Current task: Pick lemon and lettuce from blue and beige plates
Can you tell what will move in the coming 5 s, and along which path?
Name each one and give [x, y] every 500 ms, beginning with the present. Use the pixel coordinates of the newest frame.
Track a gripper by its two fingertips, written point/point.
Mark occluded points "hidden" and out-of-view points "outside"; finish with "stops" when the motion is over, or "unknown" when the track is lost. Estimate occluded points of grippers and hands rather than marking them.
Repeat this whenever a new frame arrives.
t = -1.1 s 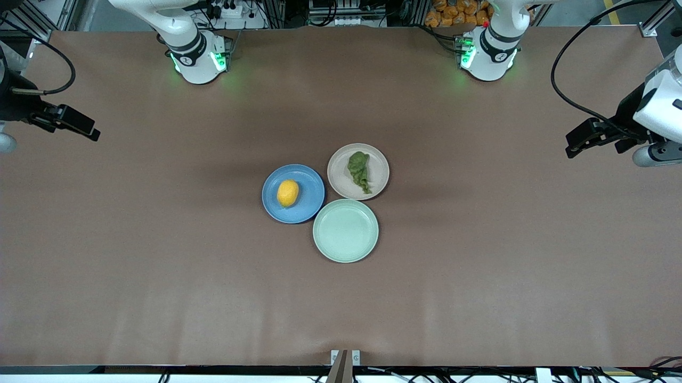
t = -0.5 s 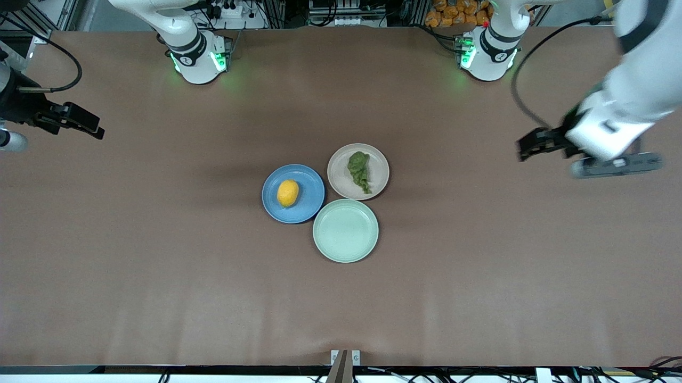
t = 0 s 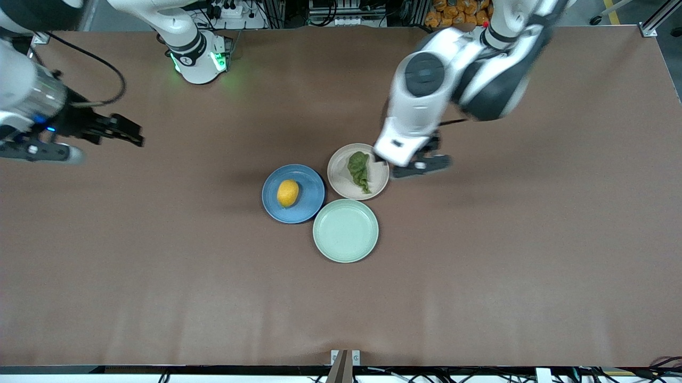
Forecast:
yellow lemon: [288, 194] [288, 194] [288, 194] [288, 194] [284, 193] [279, 193] [238, 199] [173, 208] [161, 208] [165, 205] [168, 203]
green lettuce leaf: [360, 170] hidden hidden hidden hidden hidden hidden [479, 246] [461, 250] stops
robot's left gripper: [387, 162]/[421, 155] [350, 175]/[378, 167] [344, 182]/[370, 172] [350, 181]/[364, 176] [358, 183]/[359, 182] [396, 194]/[397, 193] [471, 231]/[472, 231] [482, 246]/[497, 244] [496, 243]/[531, 238] [529, 194]/[572, 189] [551, 171]/[597, 166]
robot's right gripper: [101, 140]/[141, 142] [204, 163]/[237, 173] [253, 187]/[280, 200] [271, 184]/[297, 195] [277, 185]/[302, 195] [283, 188]/[299, 194] [224, 195]/[244, 196] [160, 205]/[178, 206] [153, 203]/[171, 205] [158, 198]/[176, 200] [137, 197]/[164, 198]

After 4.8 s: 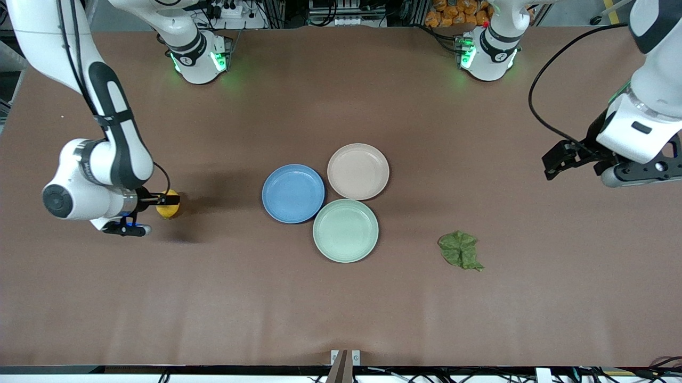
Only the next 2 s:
robot's left gripper: [548, 177]/[593, 172] [559, 162]/[604, 158] [563, 151]/[608, 146] stops
robot's right gripper: [150, 196]/[176, 199] [97, 189]/[128, 190] [40, 139]/[79, 138] [30, 135]/[73, 134] [41, 135]/[84, 138]

